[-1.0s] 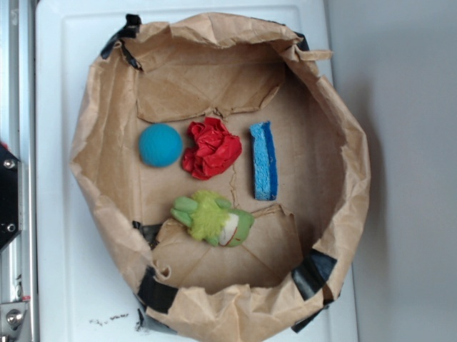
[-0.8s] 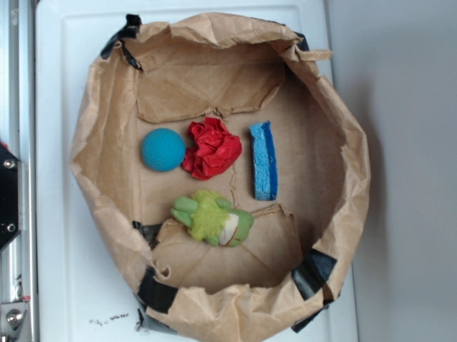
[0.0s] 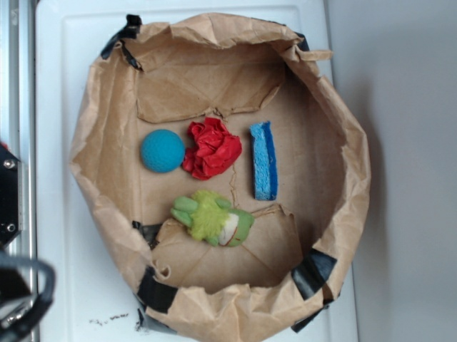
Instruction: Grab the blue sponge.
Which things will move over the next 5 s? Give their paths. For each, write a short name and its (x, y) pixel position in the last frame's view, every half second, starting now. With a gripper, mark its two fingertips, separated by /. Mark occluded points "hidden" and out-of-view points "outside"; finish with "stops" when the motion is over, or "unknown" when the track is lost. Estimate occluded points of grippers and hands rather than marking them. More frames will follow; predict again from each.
black robot gripper: outside outside outside (204, 196)/(268, 219) (211, 178)/(271, 197) (211, 157)/(274, 163) (224, 157)/(285, 165) (237, 158)/(298, 166) (244, 158)/(303, 167) (241, 167)/(301, 177) (225, 153)/(286, 158)

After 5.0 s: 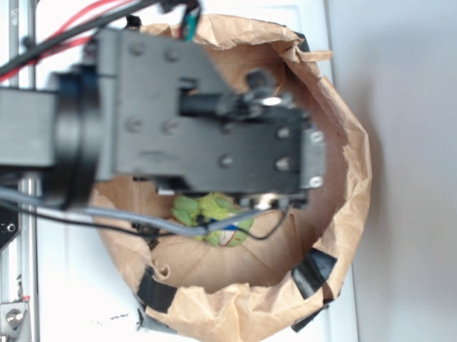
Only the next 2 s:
red crumpled paper: hidden hidden (216, 137) (218, 133) (226, 133)
green plush frog: (212, 219) hidden hidden (209, 212) (210, 231)
black robot gripper: (225, 153)/(286, 158) (232, 164)/(293, 174) (239, 175)/(300, 190) (236, 177)/(290, 191) (236, 191)/(267, 199)

